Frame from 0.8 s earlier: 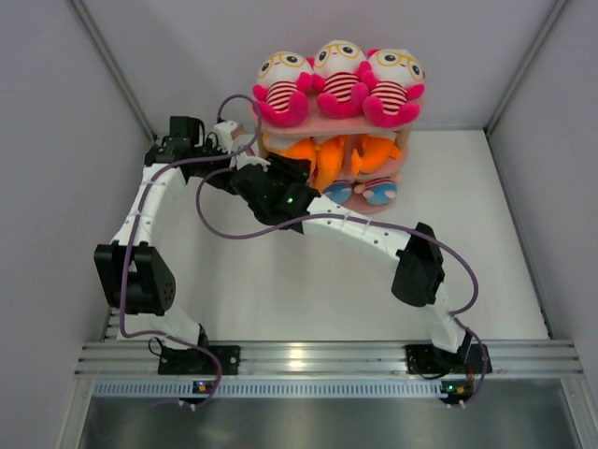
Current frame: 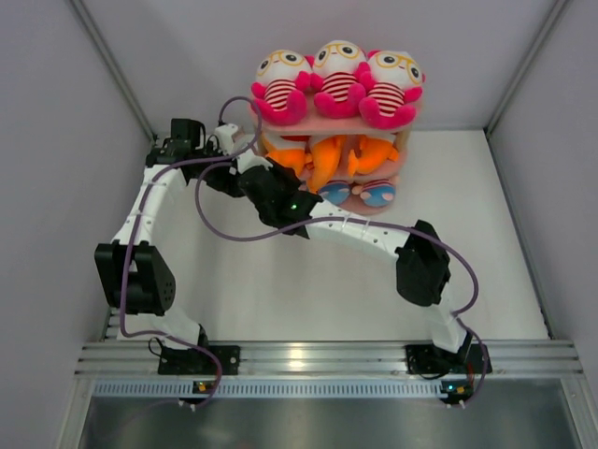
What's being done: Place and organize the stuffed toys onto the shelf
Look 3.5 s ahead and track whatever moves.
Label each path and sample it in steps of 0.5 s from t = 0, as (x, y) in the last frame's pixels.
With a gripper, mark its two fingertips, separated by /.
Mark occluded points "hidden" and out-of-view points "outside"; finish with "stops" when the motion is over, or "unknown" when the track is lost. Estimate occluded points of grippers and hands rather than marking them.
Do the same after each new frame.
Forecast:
robot's left gripper: (232, 181)/(253, 192) (232, 181)/(253, 192) (230, 181)/(251, 191) (230, 180)/(251, 191) (228, 178)/(250, 190) (217, 183)/(242, 196) (187, 212)/(216, 222) (179, 250)/(209, 256)
robot's right gripper: (287, 173)/(291, 170) (306, 171)/(310, 169) (297, 153)/(301, 151) (283, 170)/(296, 162) (269, 180)/(289, 162) (297, 180)/(329, 159) (396, 224)/(432, 224) (433, 234)/(465, 250)

